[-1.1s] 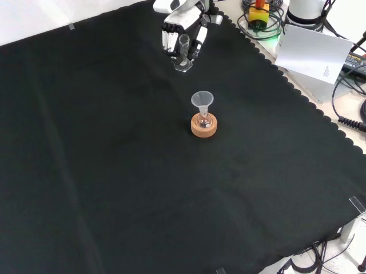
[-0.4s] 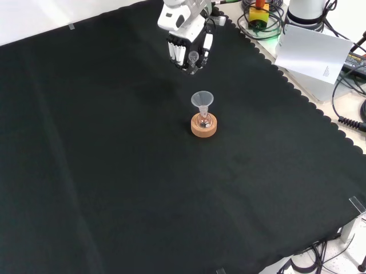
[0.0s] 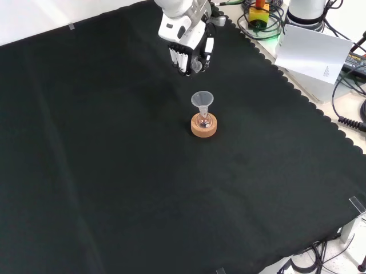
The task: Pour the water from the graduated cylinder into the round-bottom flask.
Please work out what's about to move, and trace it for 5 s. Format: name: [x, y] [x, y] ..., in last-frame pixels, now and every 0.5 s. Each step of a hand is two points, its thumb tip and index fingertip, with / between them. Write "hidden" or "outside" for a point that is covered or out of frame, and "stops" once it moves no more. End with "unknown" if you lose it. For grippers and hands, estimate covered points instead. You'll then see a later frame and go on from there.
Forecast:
clear graduated cylinder: [194, 64] [197, 66] [199, 67] [201, 68] [197, 68] [197, 70] [197, 70] [196, 70] stops
five-fingered robot hand: [204, 68]/[188, 72] [206, 68]/[191, 75] [209, 68]/[194, 77] [210, 69]/[196, 79] [206, 68]/[192, 79] [206, 70]/[192, 81] [205, 69]/[192, 81] [204, 68]/[190, 79] [204, 67]/[190, 78] stops

